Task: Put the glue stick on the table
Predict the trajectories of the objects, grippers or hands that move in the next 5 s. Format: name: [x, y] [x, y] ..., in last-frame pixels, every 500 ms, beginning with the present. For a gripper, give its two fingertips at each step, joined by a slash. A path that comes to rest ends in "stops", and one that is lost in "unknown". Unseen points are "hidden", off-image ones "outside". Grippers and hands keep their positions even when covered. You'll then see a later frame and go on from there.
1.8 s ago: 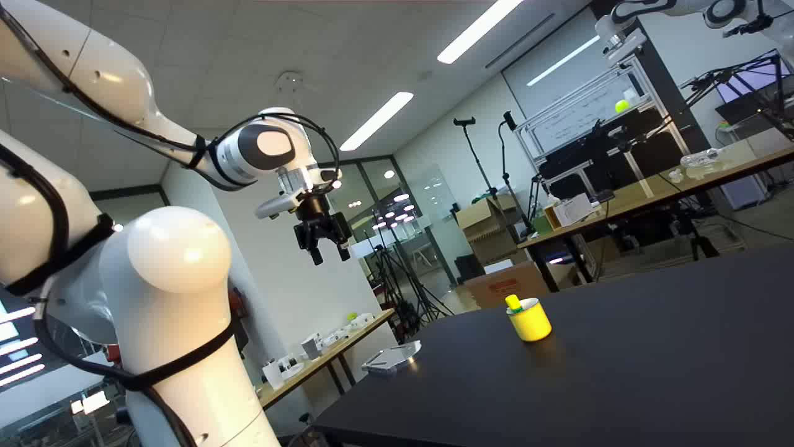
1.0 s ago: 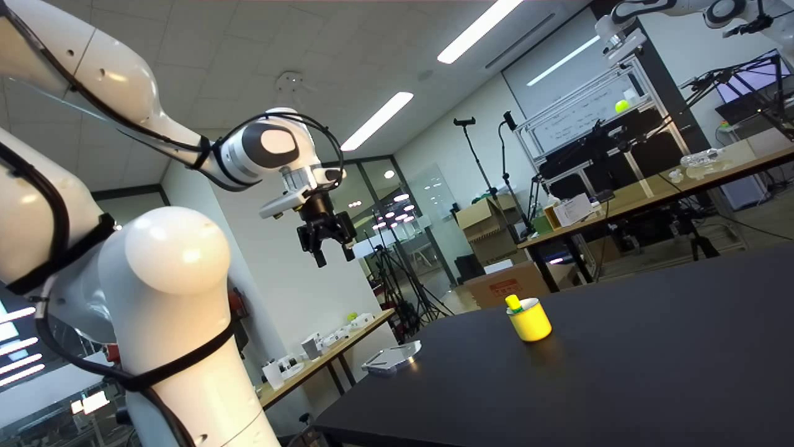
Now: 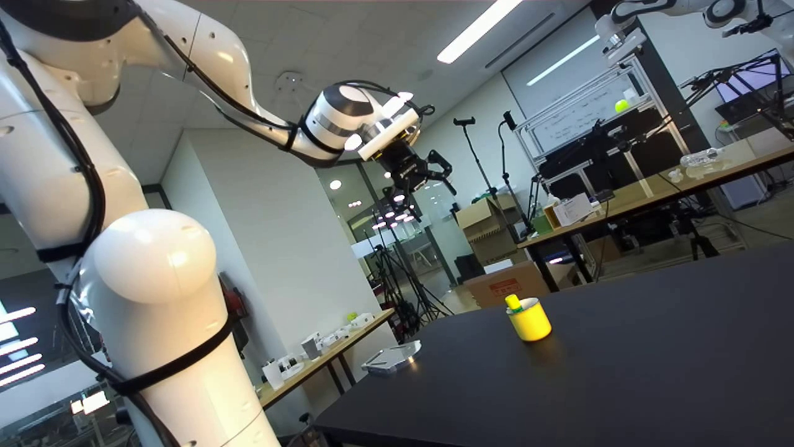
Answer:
gripper: [454, 194]/[422, 220] [454, 193]/[423, 218] [485, 187]/[455, 214] [523, 208]/[493, 230] [507, 238]/[480, 255] [508, 269]/[481, 285] [512, 270]/[485, 286] [520, 279]/[493, 296] [522, 291]/[495, 307] [522, 301]/[507, 311] [517, 299]/[508, 306]

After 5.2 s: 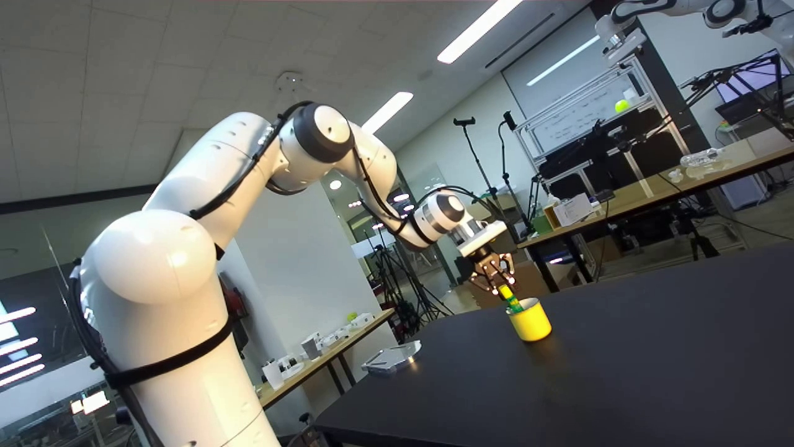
green and yellow glue stick: [515, 305] [500, 270] [517, 263] [605, 286] [656, 326] [665, 345] [662, 347] [658, 351] stops
gripper: [514, 292]/[505, 299] [497, 255]/[488, 262] [517, 245]/[504, 253] [605, 262]/[586, 271] [658, 309]/[635, 315] [668, 329]/[644, 333] [664, 331]/[640, 334] [660, 333]/[636, 335] stops

